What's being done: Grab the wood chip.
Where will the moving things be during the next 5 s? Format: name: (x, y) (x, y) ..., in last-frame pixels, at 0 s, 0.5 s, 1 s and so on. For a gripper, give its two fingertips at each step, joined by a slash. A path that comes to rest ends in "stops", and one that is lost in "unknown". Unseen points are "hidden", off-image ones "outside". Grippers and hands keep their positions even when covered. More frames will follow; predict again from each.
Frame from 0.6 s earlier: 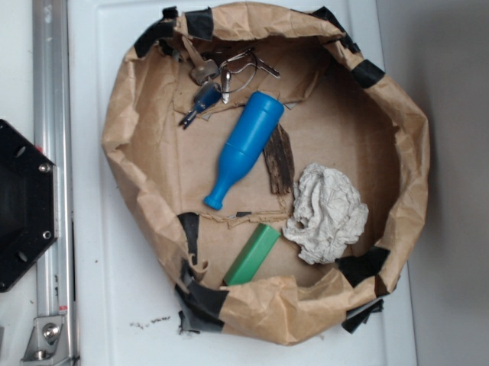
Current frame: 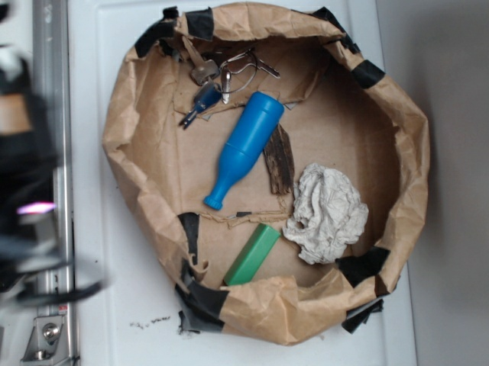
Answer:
dark brown wood chip: (279, 159) (279, 159) (279, 159) (279, 159) hidden hidden hidden (290, 153) hidden hidden hidden
blue plastic bottle: (245, 146) (245, 146) (245, 146) (245, 146) (239, 144) (235, 143) (234, 143) (226, 148) stops
robot's right gripper: (34, 131)/(52, 247) (215, 109)/(209, 193) (263, 115)/(243, 187) (285, 136)/(256, 196) (288, 124)/(260, 180) (295, 118)/(275, 164) (283, 122)/(270, 159) (253, 133)/(249, 156) (267, 134)/(262, 164) (288, 120)/(275, 178) (298, 136)/(286, 187)

